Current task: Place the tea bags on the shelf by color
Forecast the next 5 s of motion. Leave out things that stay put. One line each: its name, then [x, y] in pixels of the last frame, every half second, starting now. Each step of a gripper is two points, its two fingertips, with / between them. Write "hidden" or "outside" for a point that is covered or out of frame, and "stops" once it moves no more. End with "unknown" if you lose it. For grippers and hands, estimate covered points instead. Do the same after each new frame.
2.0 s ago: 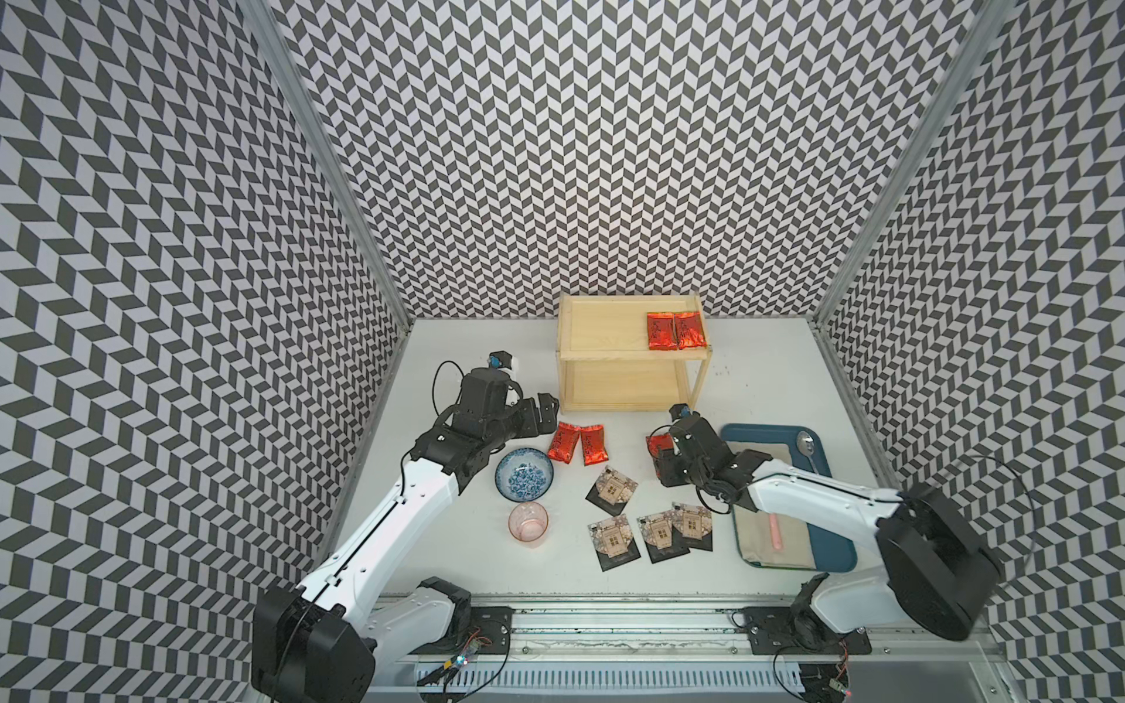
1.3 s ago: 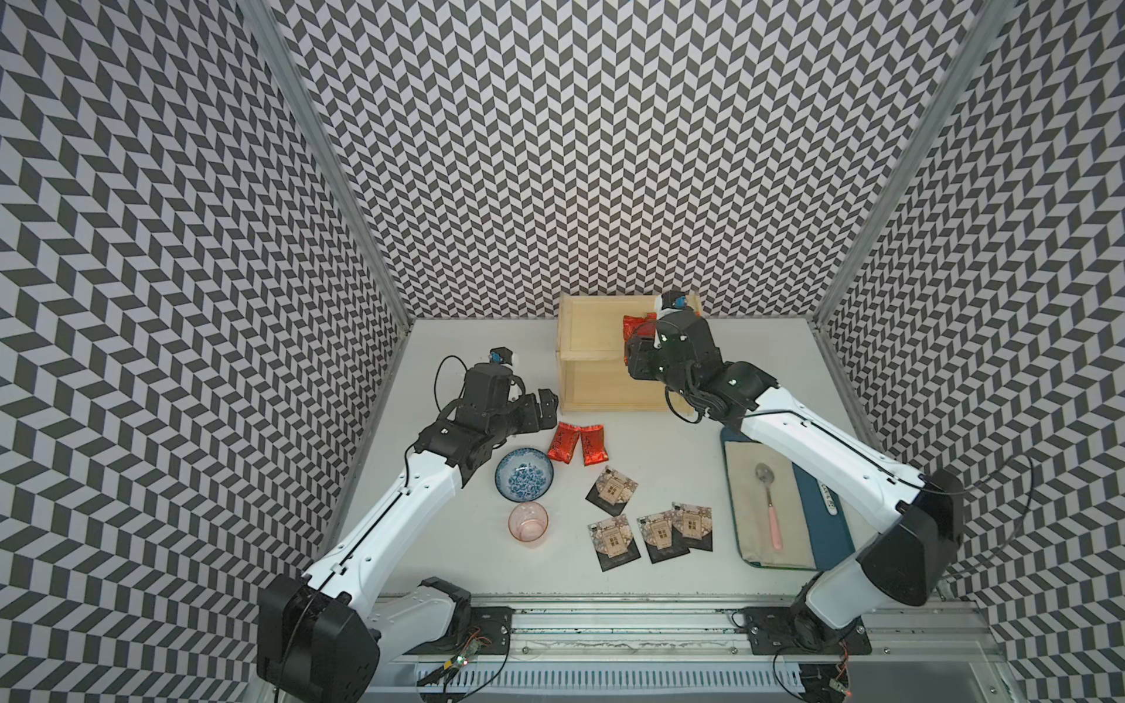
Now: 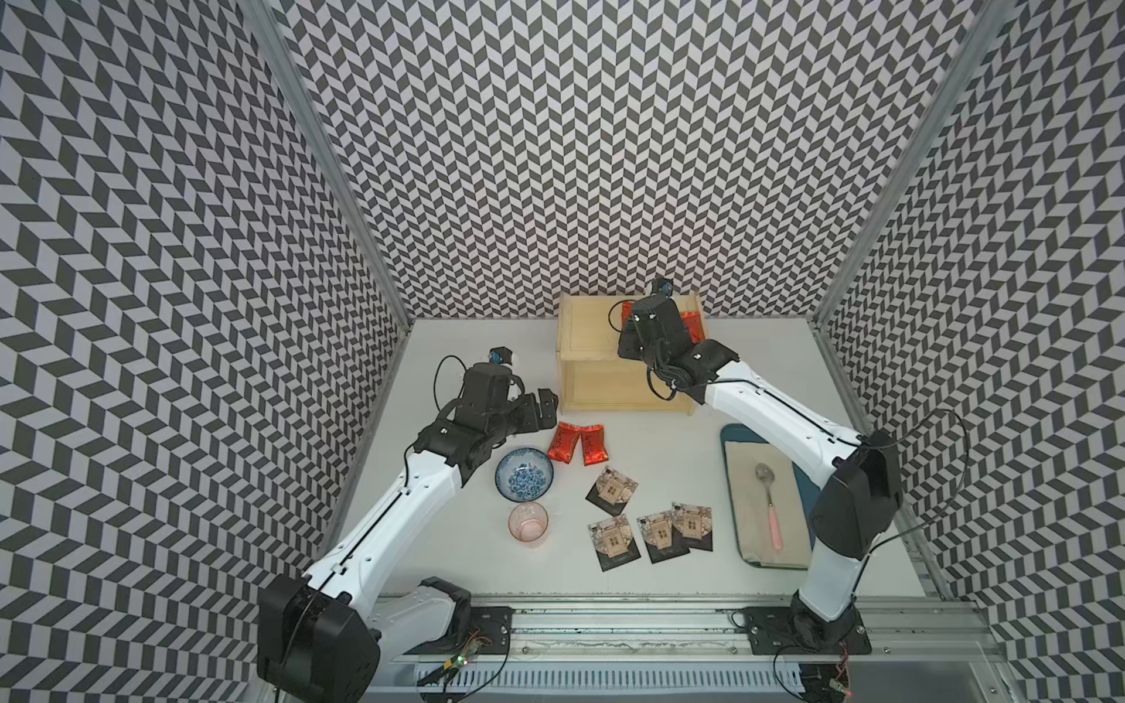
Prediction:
right gripper: [626, 332]/[631, 337] [621, 329]/[629, 332] [621, 329]/[631, 332] [615, 322]/[625, 329] [611, 318]/[622, 327] [613, 321]/[626, 329] [613, 328]/[624, 339] [613, 441]/[623, 465] [609, 447]/[622, 470] [600, 450]/[609, 466] [597, 452]/[606, 464]

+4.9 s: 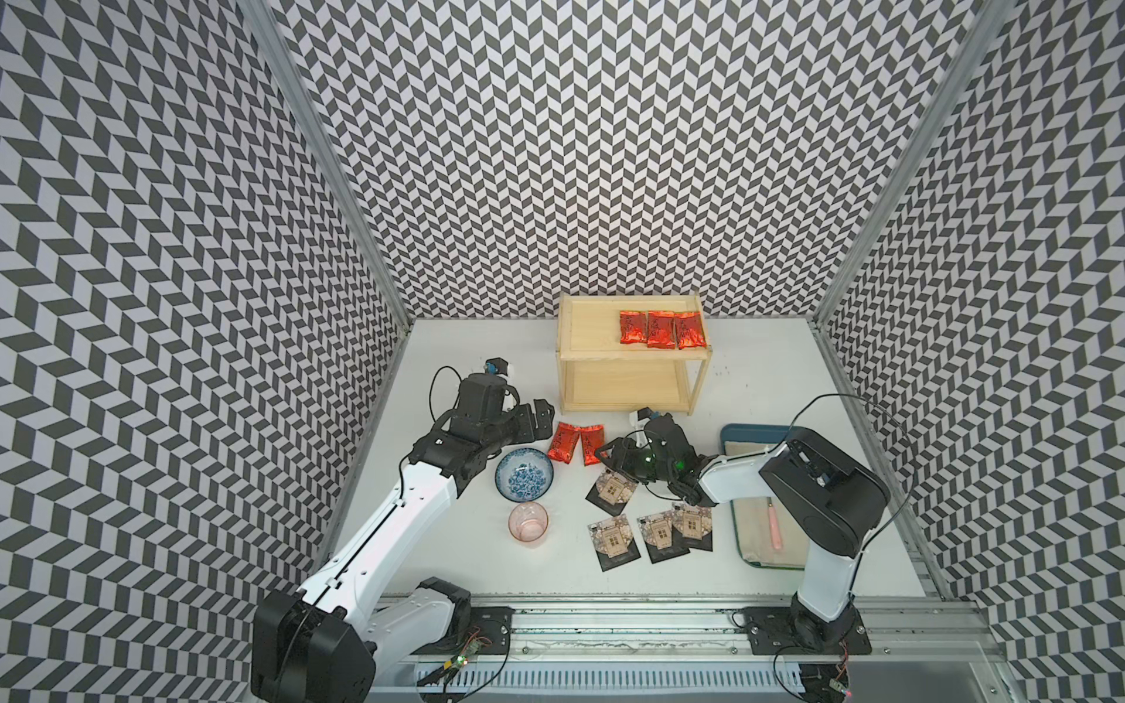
red tea bag: [594, 445] [593, 441] [594, 441] [598, 416] [600, 365] [607, 319] [606, 320] stops
right gripper: [596, 452]/[606, 466] [599, 453]/[605, 461] [607, 453]/[611, 459] [614, 431]/[618, 437] [612, 384]/[616, 390] [616, 340]/[620, 345] [613, 341]/[617, 346] [610, 343]/[613, 348] [610, 342]/[614, 348] [608, 338]/[615, 352] [601, 379]/[608, 394]

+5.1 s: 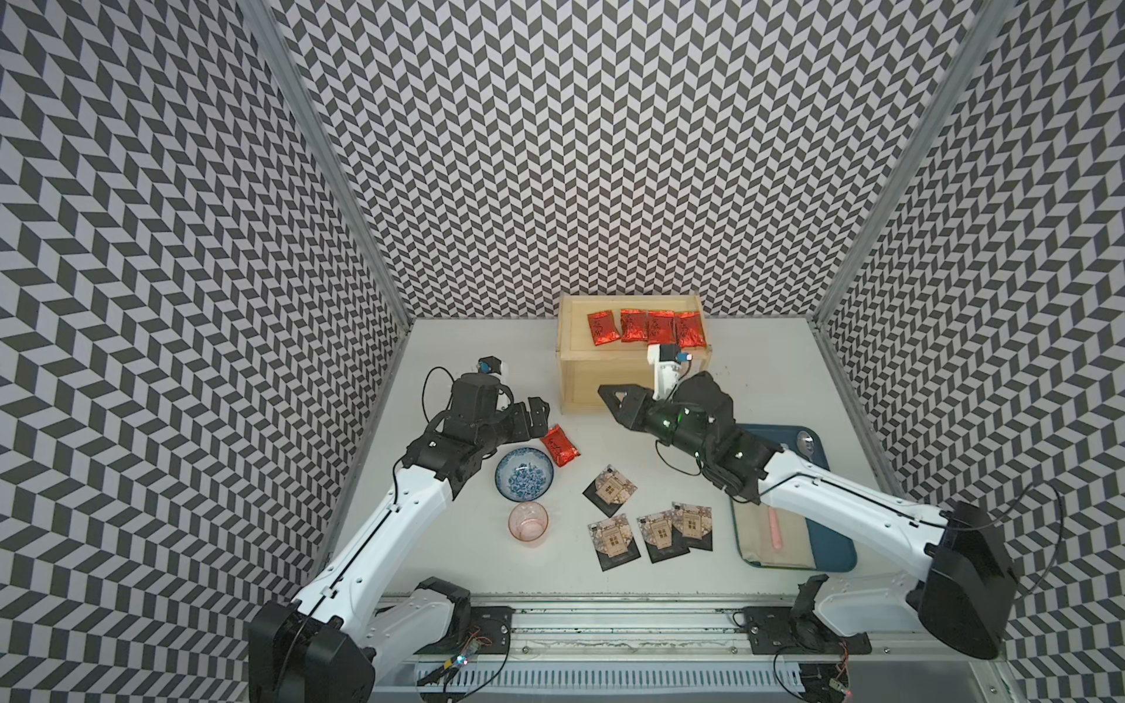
red tea bag: [559, 446] [559, 446] [559, 446] [558, 445] [568, 440] [590, 423] [596, 377] [578, 337] stops
right gripper: [599, 387]/[606, 402] [594, 459]/[603, 471] [579, 458]/[586, 470] [572, 456]/[577, 466] [585, 453]/[588, 459] [606, 438]/[609, 444] [611, 396]/[613, 403] [589, 357]/[592, 362] [583, 346]/[587, 351] [580, 345]/[585, 348] [573, 344]/[587, 341]

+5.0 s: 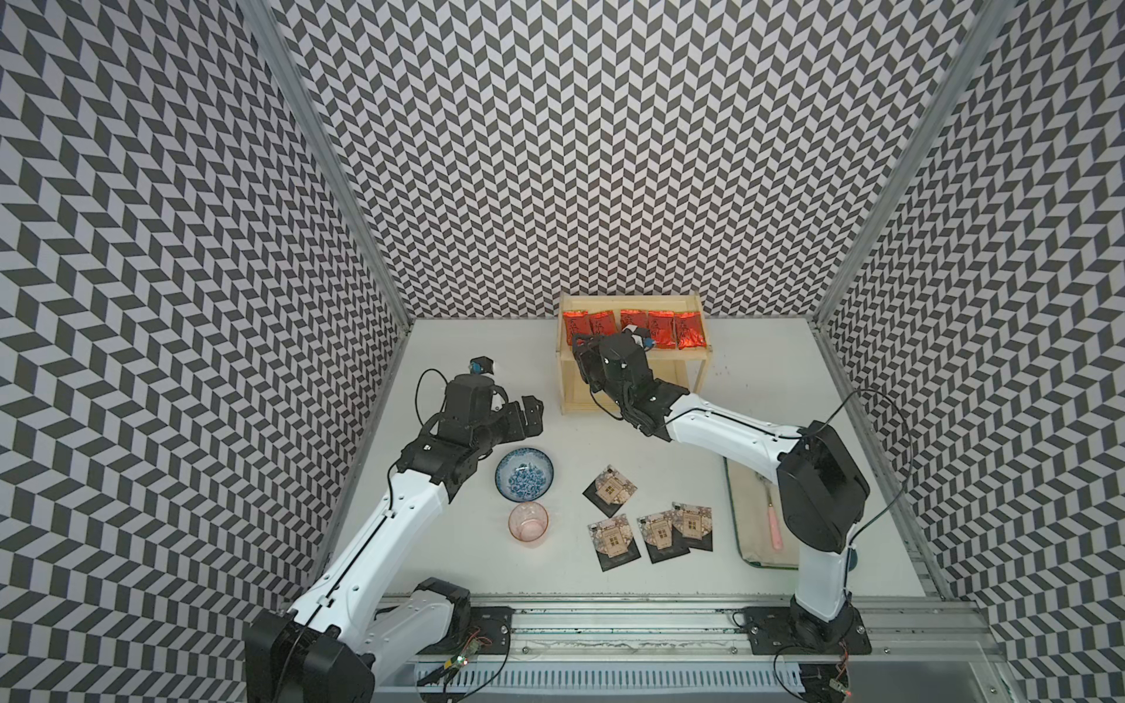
left gripper: [543, 402]/[541, 432] [576, 426]/[568, 456] [604, 455]/[597, 479] [611, 469]/[604, 488] [613, 477]/[606, 492] [613, 478]/[608, 492] [615, 483]/[608, 501] [621, 488]/[615, 505] [617, 476]/[612, 492] stops
right gripper: [573, 344]/[587, 341] [623, 389]/[634, 411] [632, 473]/[644, 496] [624, 490]/[636, 510] [619, 487]/[630, 505] [622, 460]/[631, 478] [635, 469]/[645, 485] [633, 484]/[641, 496] [627, 474]/[634, 486] stops

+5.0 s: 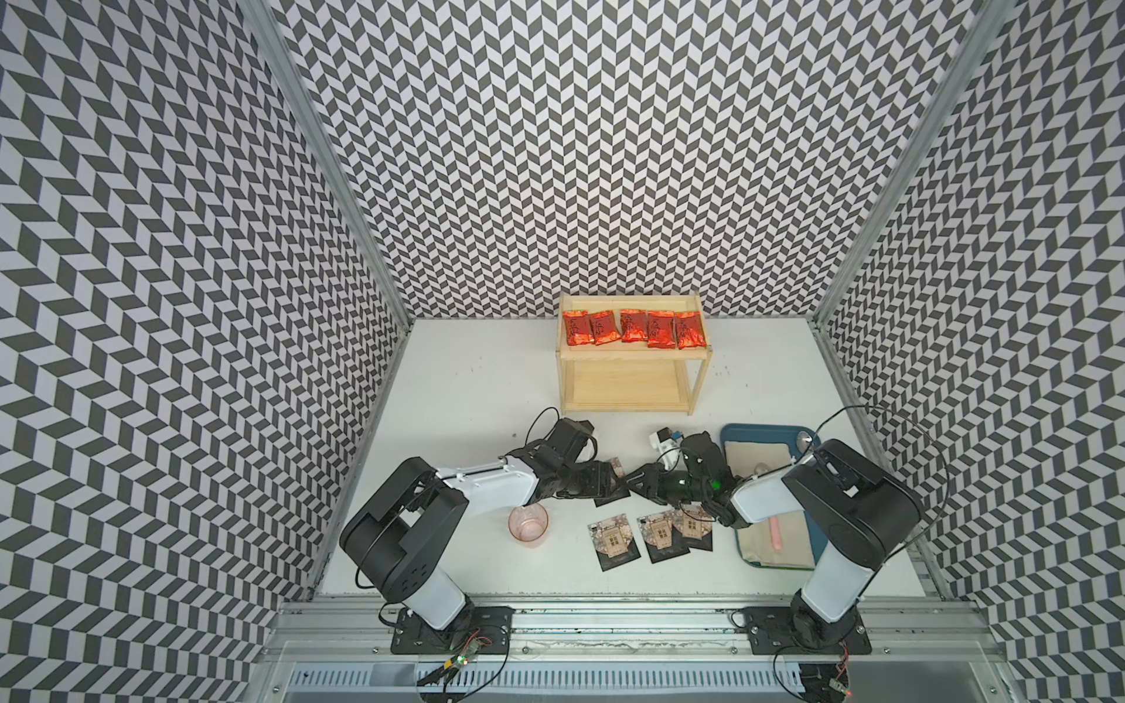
brown and black tea bag: [608, 482] [603, 480] [605, 478] [602, 479] [602, 480] [605, 481] [615, 468] [620, 456] [619, 443] [617, 430] [615, 421]
left gripper: [617, 476]/[613, 490] [615, 478]/[612, 490] [613, 476]/[610, 490] [615, 477]/[610, 490] [613, 478]/[610, 490] [613, 478]/[610, 489] [609, 460]/[605, 467] [608, 434]/[606, 439] [606, 425]/[605, 431] [604, 418]/[603, 423] [602, 412]/[599, 419]
right gripper: [622, 478]/[629, 489] [617, 471]/[624, 483] [613, 462]/[621, 473] [611, 466]/[619, 476] [610, 470]/[618, 480] [610, 471]/[617, 480] [625, 463]/[630, 472] [626, 452]/[633, 461] [633, 450]/[636, 460] [640, 448]/[639, 459] [643, 443]/[640, 456]

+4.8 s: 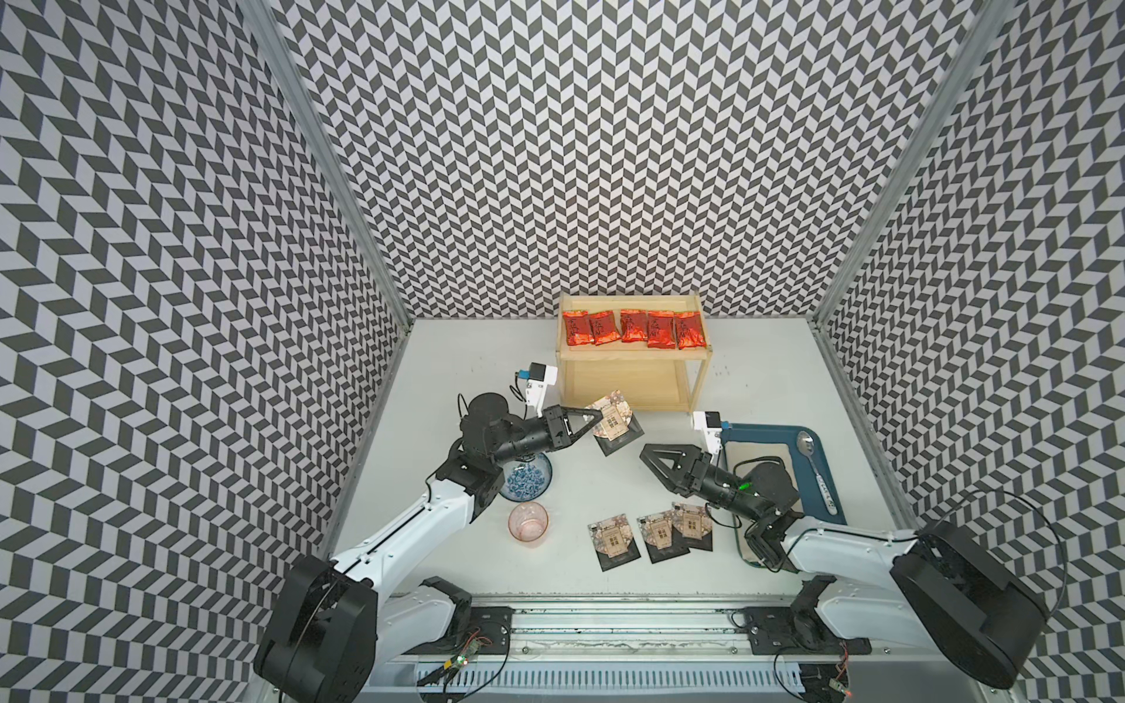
brown and black tea bag: [615, 422] [615, 419] [614, 416] [606, 412] [593, 396] [584, 387] stops
left gripper: [603, 413]/[601, 418] [600, 409]/[595, 419] [598, 405]/[589, 420] [583, 400]/[571, 423] [569, 416]/[558, 440] [561, 425]/[550, 450] stops
right gripper: [645, 446]/[642, 459] [639, 438]/[636, 451] [633, 429]/[629, 442] [619, 421]/[617, 429] [600, 407]/[598, 414] [587, 399]/[585, 404] [584, 397]/[582, 402] [584, 397]/[582, 402] [582, 393]/[578, 400] stops

